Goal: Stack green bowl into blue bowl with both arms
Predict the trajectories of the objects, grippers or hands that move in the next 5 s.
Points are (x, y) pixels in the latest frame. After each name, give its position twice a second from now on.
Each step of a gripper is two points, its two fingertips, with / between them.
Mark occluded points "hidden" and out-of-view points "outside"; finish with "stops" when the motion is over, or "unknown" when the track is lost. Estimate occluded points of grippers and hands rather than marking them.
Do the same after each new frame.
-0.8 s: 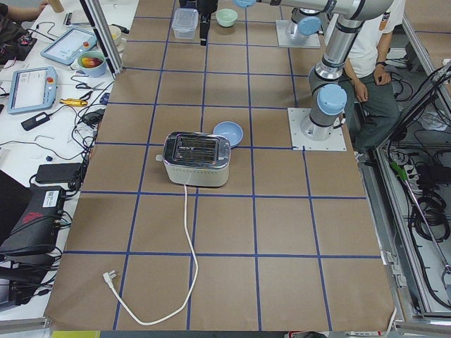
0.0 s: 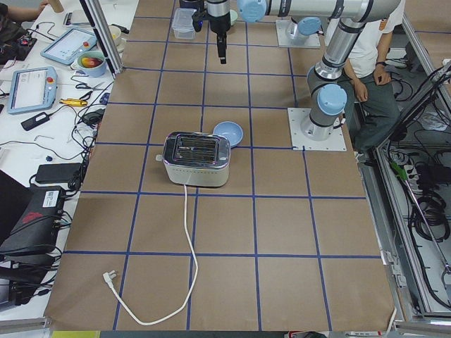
blue bowl: (228, 134) (228, 134) (228, 134) (228, 134) (219, 113) (209, 91) (200, 70) stops
right gripper: (223, 64)/(223, 61) (225, 96)/(224, 92) (227, 128)/(226, 123) (226, 130)/(225, 126) (218, 108)/(217, 105) (209, 84)/(209, 81) (200, 62)/(201, 60) (197, 59)/(198, 57) (193, 57)/(194, 54) (190, 55)/(190, 51) (193, 54)/(194, 51)

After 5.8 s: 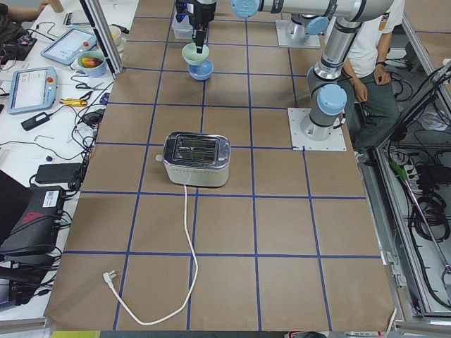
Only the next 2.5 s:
green bowl: (195, 54) (197, 59) (200, 64) stops

